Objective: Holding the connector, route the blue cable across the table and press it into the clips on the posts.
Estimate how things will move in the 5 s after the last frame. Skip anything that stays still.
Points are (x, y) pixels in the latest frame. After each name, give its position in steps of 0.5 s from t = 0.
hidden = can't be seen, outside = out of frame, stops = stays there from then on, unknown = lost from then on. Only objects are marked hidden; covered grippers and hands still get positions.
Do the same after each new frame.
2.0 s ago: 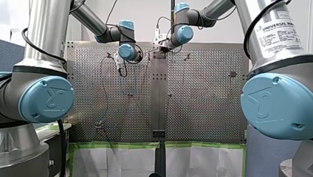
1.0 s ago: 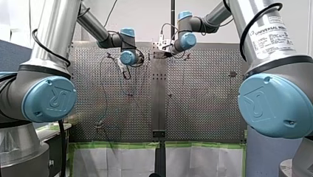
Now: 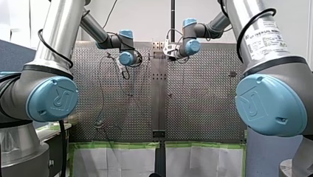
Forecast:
robot's left gripper: (140, 57) (140, 59) (141, 56) (142, 54) (148, 46) (155, 43) (158, 47) (161, 53) (163, 57) (161, 60) (161, 60)

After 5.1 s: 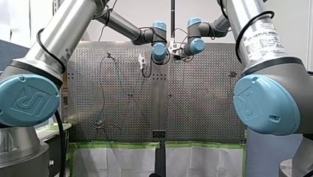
robot's left gripper: (160, 60) (159, 66) (159, 73) (160, 85) (162, 92) (163, 93) (163, 97) (163, 95) (165, 95) (163, 96) (164, 98)
robot's right gripper: (175, 57) (174, 61) (177, 71) (181, 80) (183, 88) (184, 100) (187, 97) (189, 95) (191, 93) stops

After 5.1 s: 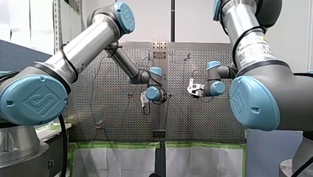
robot's left gripper: (164, 97) (166, 94) (170, 97) (178, 92) (182, 94) (183, 94) (184, 96) (185, 95) (183, 96) stops
robot's right gripper: (193, 94) (198, 95) (198, 95) (199, 95) stops

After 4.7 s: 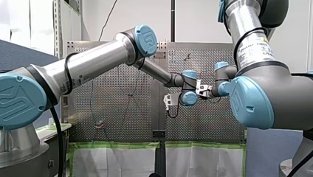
blue cable with connector: (131, 88) (131, 88) (131, 88) (133, 87) (135, 85) (136, 84) stops
robot's left gripper: (181, 96) (181, 96) (181, 94) (181, 87) (184, 70) (183, 60) (180, 59) stops
robot's right gripper: (201, 96) (201, 96) (200, 93) (199, 82) (199, 70) (200, 62) (201, 59) (200, 54) stops

